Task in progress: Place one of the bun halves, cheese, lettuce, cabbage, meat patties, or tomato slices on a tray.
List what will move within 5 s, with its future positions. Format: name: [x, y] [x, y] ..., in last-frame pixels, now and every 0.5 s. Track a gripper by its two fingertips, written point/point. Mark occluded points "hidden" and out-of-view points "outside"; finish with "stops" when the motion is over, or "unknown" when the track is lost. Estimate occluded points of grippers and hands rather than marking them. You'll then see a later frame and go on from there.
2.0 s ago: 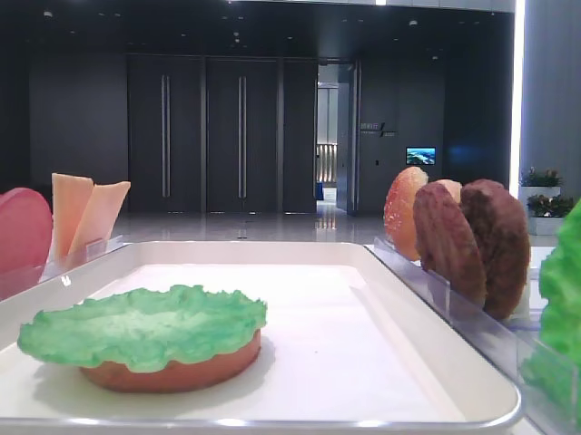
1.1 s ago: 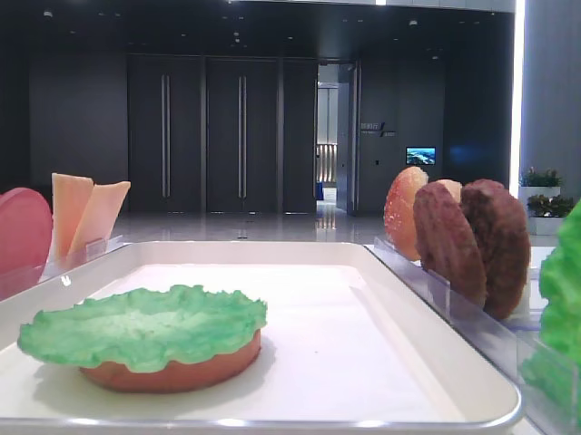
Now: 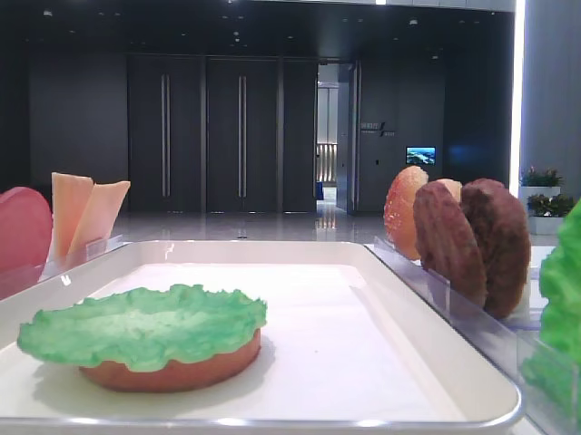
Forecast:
red tomato slice: [15, 247] [15, 247] [15, 247] [15, 247] [15, 247] [15, 247] [15, 247] [14, 247] [13, 247] [44, 128] [121, 125]
black robot gripper: outside outside outside [65, 135]/[0, 136] [97, 172]/[0, 174] [105, 200]/[0, 202] [91, 216]/[0, 216] [51, 219]/[0, 217] [20, 215]/[0, 214] [45, 90]/[26, 93] [107, 77]/[86, 88]

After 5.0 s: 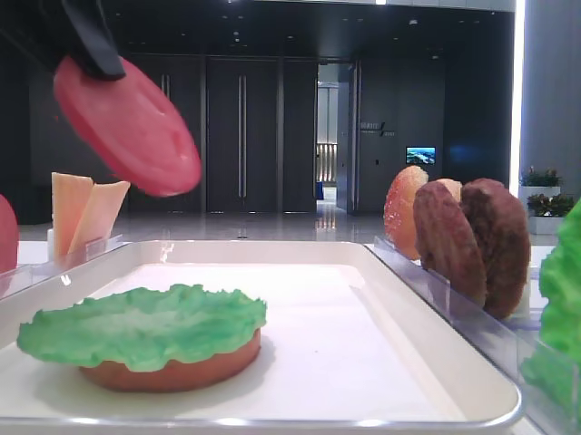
red tomato slice: [127, 125] [168, 212] [161, 246] [153, 280] [146, 314] stops
black robot gripper: [113, 76]/[91, 88] [149, 164]/[123, 179] [141, 165]/[91, 191] [133, 165]/[58, 203] [125, 166]/[25, 216] outside outside outside outside outside outside

